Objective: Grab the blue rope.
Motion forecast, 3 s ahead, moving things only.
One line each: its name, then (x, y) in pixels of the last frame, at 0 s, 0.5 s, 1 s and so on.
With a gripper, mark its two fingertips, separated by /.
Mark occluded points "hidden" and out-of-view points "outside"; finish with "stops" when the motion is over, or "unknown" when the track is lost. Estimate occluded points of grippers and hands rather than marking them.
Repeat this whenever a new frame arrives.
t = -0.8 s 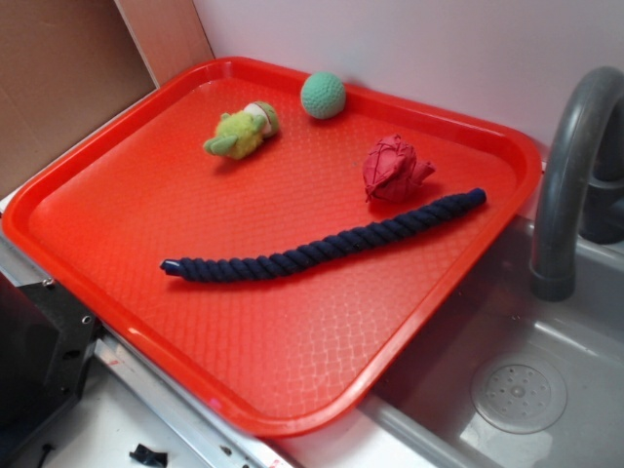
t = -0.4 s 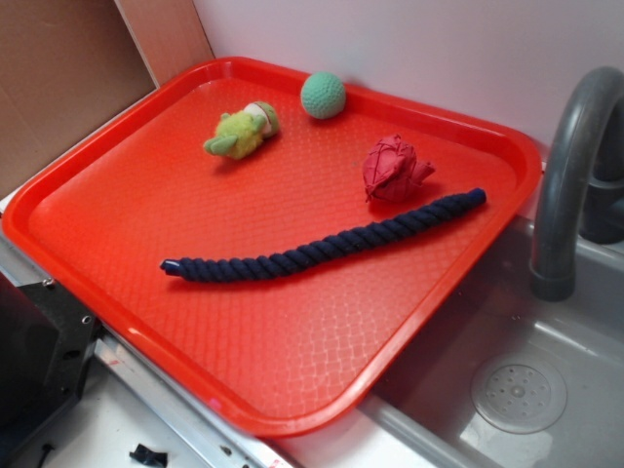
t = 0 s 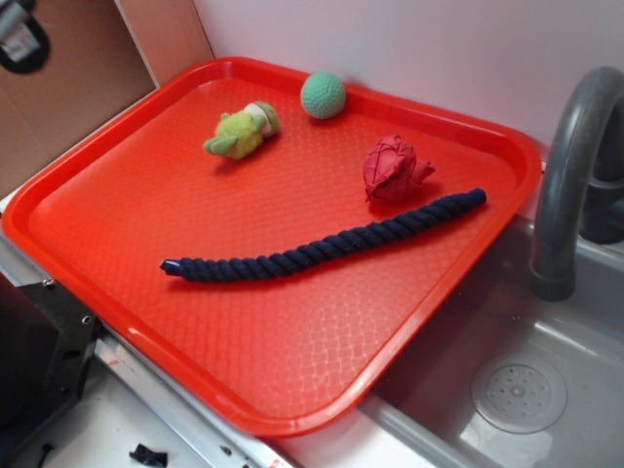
blue twisted rope: (327, 249) (327, 249) (327, 249) (327, 249) (330, 253) (320, 255) (246, 146)
black robot gripper: (27, 66)/(0, 0) (164, 132)/(88, 56) (285, 222)/(195, 143) (331, 292)/(264, 222) (340, 295)/(291, 245) (324, 291)/(291, 242) (253, 165)/(223, 121)

